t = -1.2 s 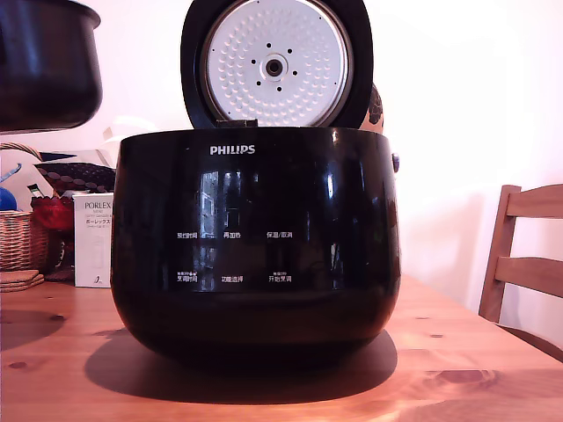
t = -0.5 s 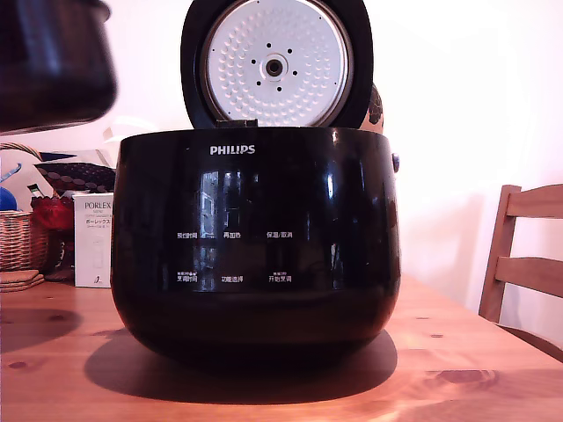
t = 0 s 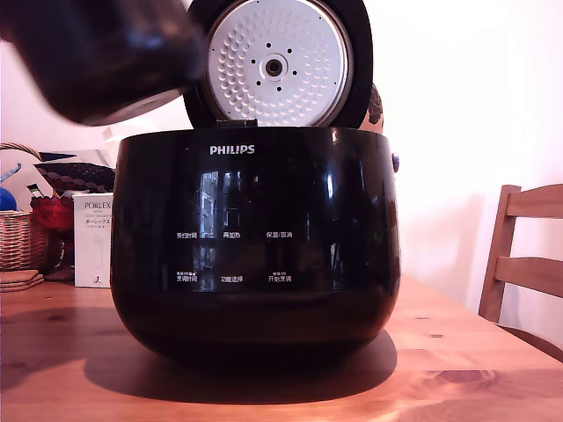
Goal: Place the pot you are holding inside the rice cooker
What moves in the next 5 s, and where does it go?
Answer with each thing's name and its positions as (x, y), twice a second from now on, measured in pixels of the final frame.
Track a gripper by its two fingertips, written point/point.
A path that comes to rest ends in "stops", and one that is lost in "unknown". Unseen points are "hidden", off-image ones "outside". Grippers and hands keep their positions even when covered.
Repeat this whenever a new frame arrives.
black inner pot: (101, 40) (155, 64) (209, 87) (252, 108) (252, 122) (252, 122) (253, 124) (254, 126) (255, 128) (257, 153) (259, 178)
black robot gripper: outside outside outside (251, 115)/(258, 109) (224, 123)/(236, 118) stops

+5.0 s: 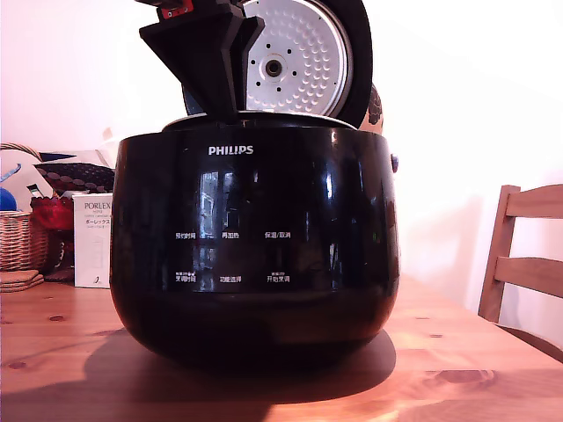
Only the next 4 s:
black inner pot: (259, 178) (259, 178) (259, 186) stops
black robot gripper: (223, 121)/(239, 118) (220, 111)/(231, 108) (209, 79)/(217, 76) (231, 71)/(239, 68) (250, 67)/(258, 64) (260, 112)/(268, 109) (260, 122)/(268, 120) (228, 93)/(235, 90) (190, 56)/(195, 53)

